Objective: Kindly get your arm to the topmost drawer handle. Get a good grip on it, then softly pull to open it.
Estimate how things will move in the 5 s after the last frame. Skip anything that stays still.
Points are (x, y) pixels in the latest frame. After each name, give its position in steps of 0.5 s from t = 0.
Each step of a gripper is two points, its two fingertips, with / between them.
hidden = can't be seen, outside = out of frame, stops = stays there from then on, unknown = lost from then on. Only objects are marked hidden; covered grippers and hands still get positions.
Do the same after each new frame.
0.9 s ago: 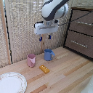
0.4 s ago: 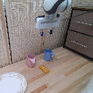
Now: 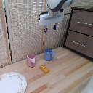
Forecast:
gripper: (54, 29)/(46, 31) (59, 28)/(51, 31) (63, 26)/(56, 31) (68, 24)/(61, 30) (72, 22)/(66, 29) (78, 20)/(72, 28) (82, 20)/(76, 28) (84, 22)/(80, 30) (89, 20)/(85, 28) (87, 23)/(83, 30) (83, 23)/(82, 26)

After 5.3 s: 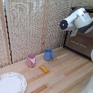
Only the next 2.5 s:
brown fabric drawer with metal handle: (82, 23) (82, 24) (81, 24) (80, 25) (79, 26) (78, 27)
gripper: (80, 24)/(80, 25) (77, 25)/(77, 26) (76, 25)/(75, 26) (77, 26)/(76, 27) (76, 25)/(76, 26) (76, 25)/(75, 28)

